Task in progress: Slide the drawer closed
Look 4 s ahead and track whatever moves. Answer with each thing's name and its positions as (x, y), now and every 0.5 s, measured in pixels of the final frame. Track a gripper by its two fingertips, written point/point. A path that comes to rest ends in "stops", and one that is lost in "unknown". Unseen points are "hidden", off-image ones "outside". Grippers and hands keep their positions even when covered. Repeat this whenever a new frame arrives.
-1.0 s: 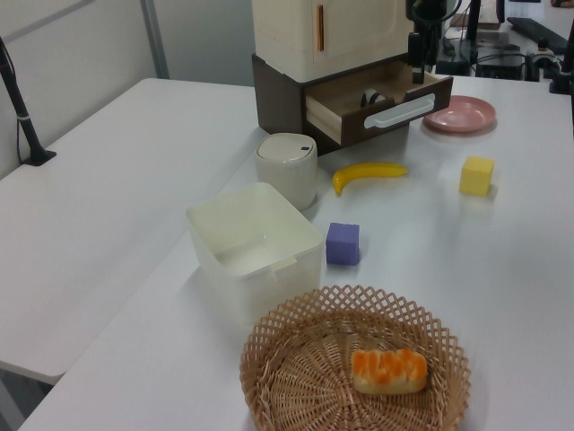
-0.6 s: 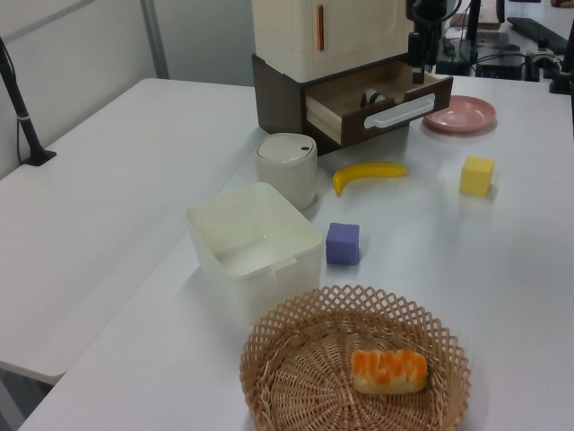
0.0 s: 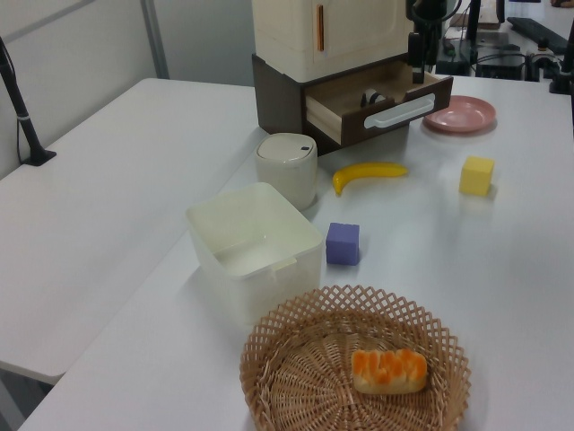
brown drawer with white handle: (378, 101) (378, 101) (378, 101) (378, 101) (378, 101) (378, 101) (371, 96) (362, 90) (354, 84)
gripper: (431, 66)/(419, 83) (431, 66)/(420, 84) (439, 68)/(427, 85) (438, 79)/(429, 87) (433, 100)/(431, 100) (411, 138)/(410, 139) (393, 127)/(392, 127) (381, 111)/(380, 111) (368, 99)/(367, 99)

